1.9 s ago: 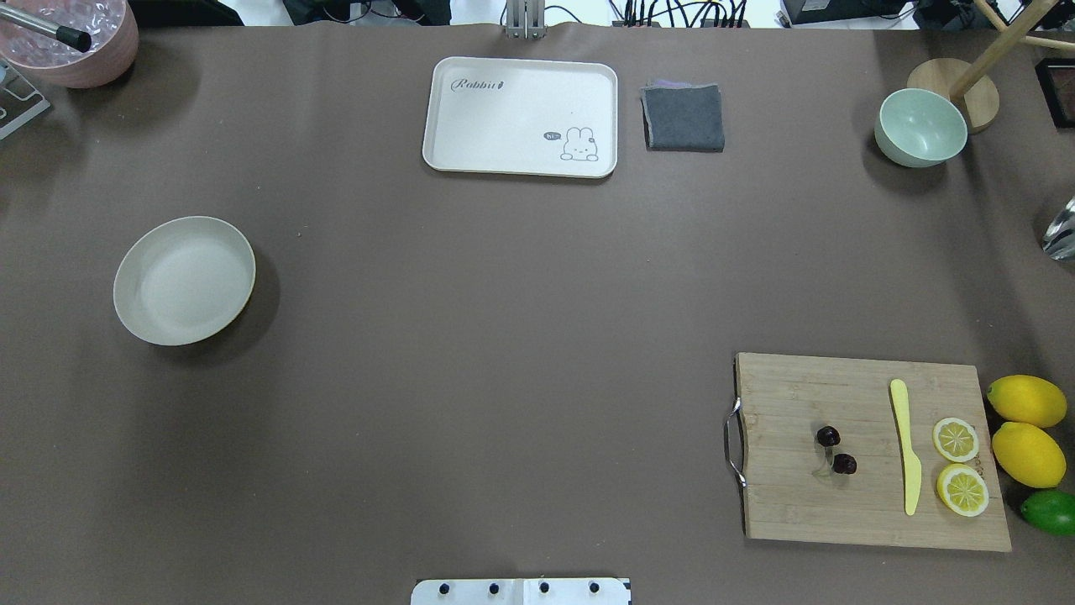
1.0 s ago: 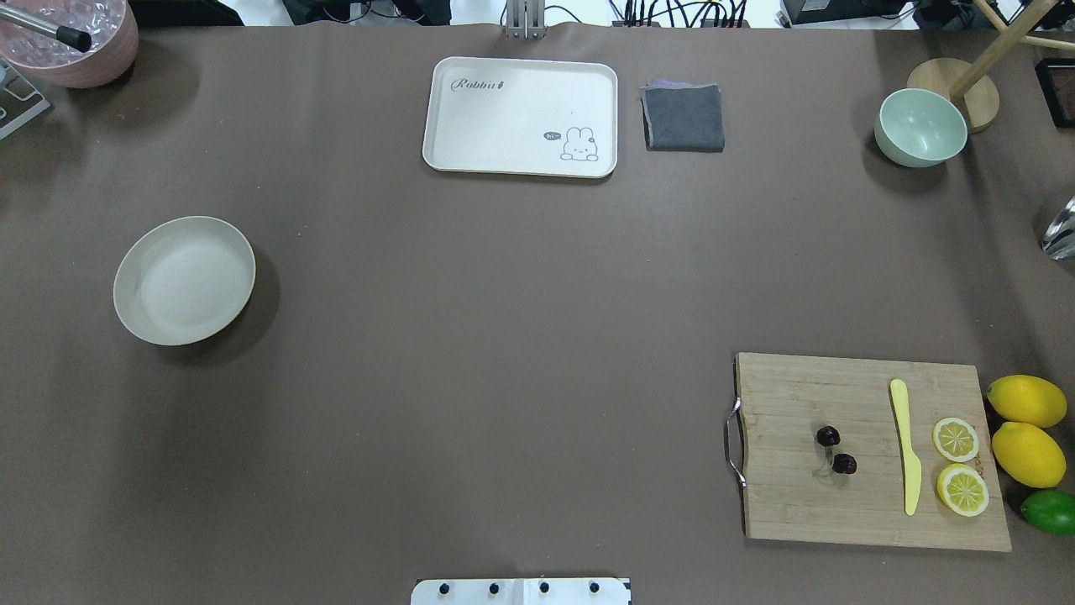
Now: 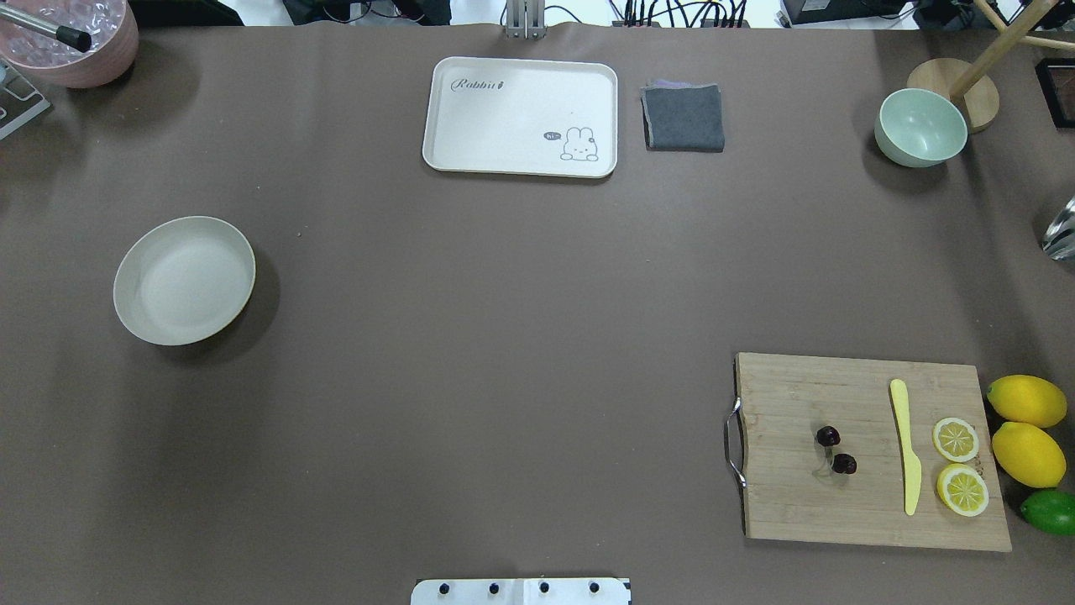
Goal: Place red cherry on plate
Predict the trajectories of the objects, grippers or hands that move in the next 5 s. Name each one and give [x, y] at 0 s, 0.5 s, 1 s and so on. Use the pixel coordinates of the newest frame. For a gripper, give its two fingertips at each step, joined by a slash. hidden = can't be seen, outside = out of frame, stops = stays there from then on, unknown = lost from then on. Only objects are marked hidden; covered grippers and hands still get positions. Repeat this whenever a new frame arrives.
round cream plate: [185, 281] [185, 281] [185, 281] [185, 281] [185, 281] [185, 281] [186, 281] [190, 279] [256, 255] [385, 210] [503, 253]
robot's left gripper: outside outside outside outside/[38, 180] [87, 236]/[140, 235] [102, 259]/[153, 261] [108, 269]/[143, 271] [129, 274]/[130, 274] [147, 235]/[148, 235] [301, 203]/[302, 203] [432, 259]/[434, 259]

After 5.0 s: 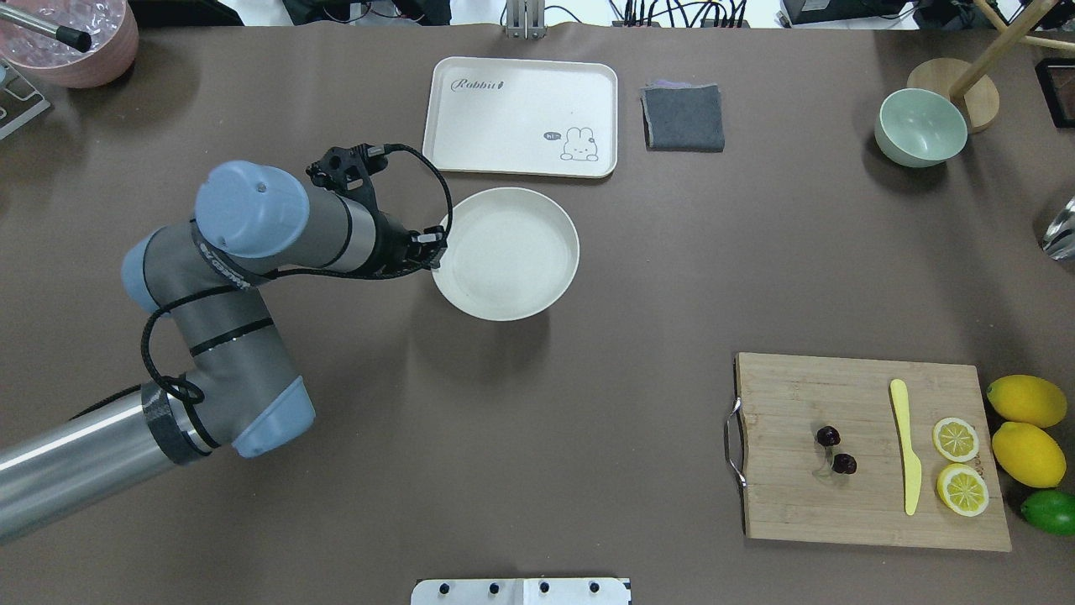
round cream plate: [506, 254] [527, 305] [526, 318] stops
pair of dark red cherries: [836, 450] [836, 450] [836, 450] [836, 450] [836, 450] [836, 450] [836, 450] [836, 450] [836, 450] [814, 427] [727, 370]
robot's left gripper: [433, 261]/[435, 260] [458, 314]/[460, 313] [447, 311]/[457, 308] [379, 249]/[432, 242] [275, 173]/[335, 172] [219, 153]/[280, 156] [211, 154]/[272, 159] [211, 154]/[271, 159] [208, 157]/[269, 162] [205, 160]/[265, 165] [190, 164]/[250, 168]
robot's right gripper: outside [1067, 153]/outside [986, 175]/[1055, 184] [900, 254]/[971, 258] [851, 342]/[918, 338] [811, 408]/[873, 393] [800, 424]/[857, 406] [808, 438]/[861, 420] [818, 440]/[839, 432] [822, 415]/[835, 411] [714, 350]/[728, 347]

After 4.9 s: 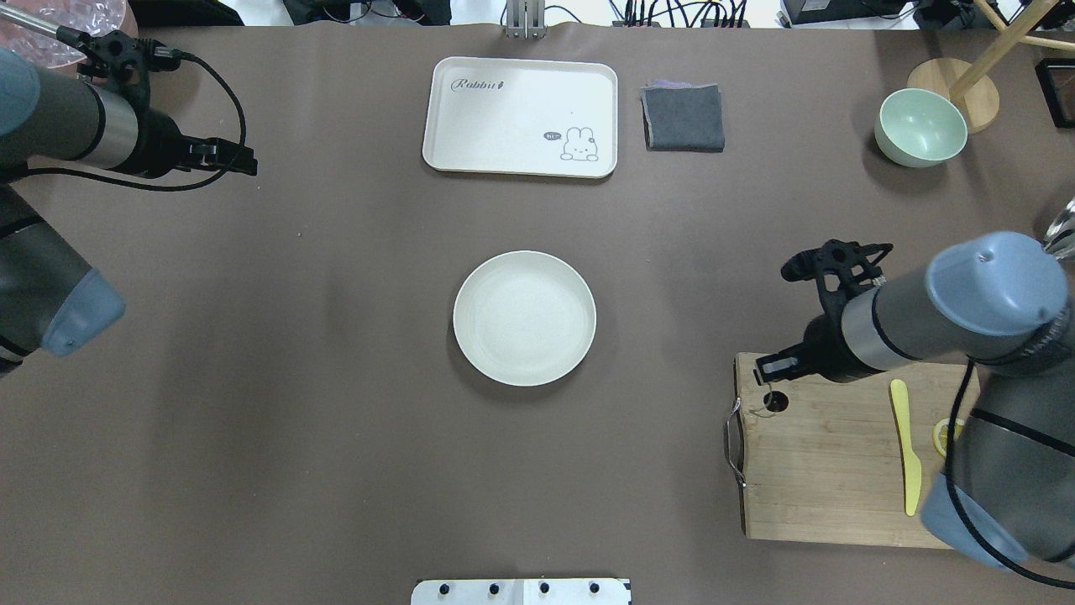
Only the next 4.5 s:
pair of dark red cherries: [769, 388] [606, 317] [531, 310] stops
robot's left gripper: [193, 163]/[254, 168] [179, 168]/[240, 172] [165, 163]/[226, 166] [117, 173]/[181, 175] outside/[70, 183] outside outside outside outside outside
robot's right gripper: [758, 374]/[771, 370] [595, 298]/[610, 296] [527, 292]/[541, 291] [516, 292]/[552, 292] [615, 216]/[682, 213] [943, 155]/[1014, 135] outside outside stops

